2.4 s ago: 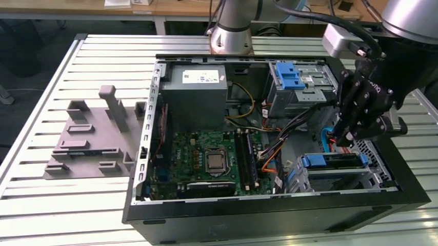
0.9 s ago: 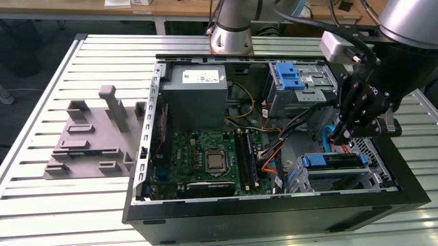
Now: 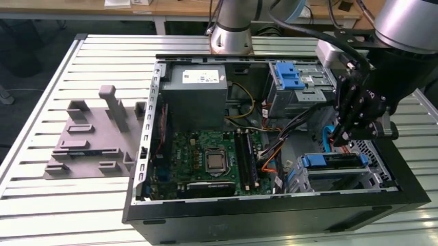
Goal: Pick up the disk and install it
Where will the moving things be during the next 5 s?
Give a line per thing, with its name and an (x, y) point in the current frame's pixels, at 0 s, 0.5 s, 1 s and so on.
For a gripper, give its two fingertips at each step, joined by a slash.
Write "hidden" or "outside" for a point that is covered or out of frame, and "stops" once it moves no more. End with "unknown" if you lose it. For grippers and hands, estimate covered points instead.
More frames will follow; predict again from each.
gripper: (338, 139)/(339, 142) (338, 139)/(339, 142) (337, 140)/(338, 143) (337, 143)/(339, 146) (337, 145)/(339, 148) (337, 147)/(338, 150) (337, 148)/(338, 151) stops

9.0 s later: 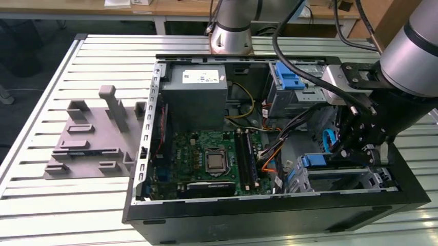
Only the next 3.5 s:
gripper: (336, 153)/(337, 156) (336, 152)/(338, 156) (336, 150)/(338, 157) (336, 148)/(339, 158) (337, 146)/(340, 157) (338, 145)/(342, 156) (339, 144)/(342, 154) (341, 149)/(341, 149)

